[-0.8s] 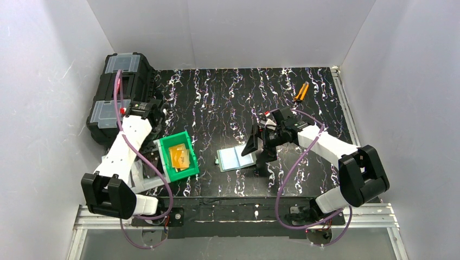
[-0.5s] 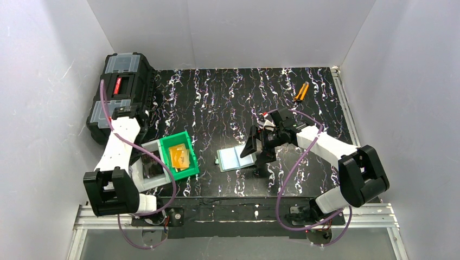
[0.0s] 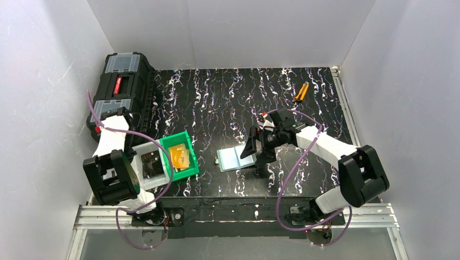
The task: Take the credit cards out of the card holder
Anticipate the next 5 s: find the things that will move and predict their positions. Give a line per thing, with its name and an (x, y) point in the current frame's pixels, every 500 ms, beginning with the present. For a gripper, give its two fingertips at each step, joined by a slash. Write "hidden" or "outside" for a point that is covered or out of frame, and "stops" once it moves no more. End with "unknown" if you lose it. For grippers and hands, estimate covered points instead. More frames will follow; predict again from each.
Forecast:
robot's left gripper: (120, 174)/(120, 174) (115, 176)/(121, 173) (112, 170)/(122, 164) (145, 145)/(156, 140) (208, 144)/(214, 143) (218, 152)/(221, 152) (219, 160)/(220, 160) stops
robot's right gripper: (241, 157)/(254, 164) (240, 159)/(254, 165) (241, 159)/(255, 165) (245, 157)/(261, 163) (249, 150)/(258, 153) (247, 149)/(252, 150) (245, 151)/(253, 154) (243, 155)/(248, 157) (234, 156)/(240, 158) (232, 146)/(247, 151) (245, 148)/(259, 154)

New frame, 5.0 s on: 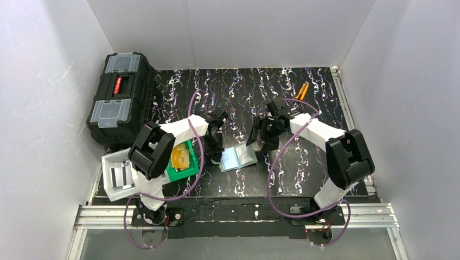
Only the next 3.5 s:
robot's left gripper: (220, 161)/(220, 161) (220, 161)/(221, 160) (222, 160)/(223, 160) (222, 159)/(224, 159) (216, 154)/(218, 154) (208, 154)/(210, 154) (210, 157)/(211, 157) (212, 136)/(217, 135)
robot's right gripper: (246, 144)/(260, 150) (240, 148)/(254, 154) (231, 148)/(243, 157) (228, 146)/(240, 155) (227, 146)/(239, 155) (223, 146)/(235, 155) (221, 148)/(234, 157) (223, 126)/(238, 136)

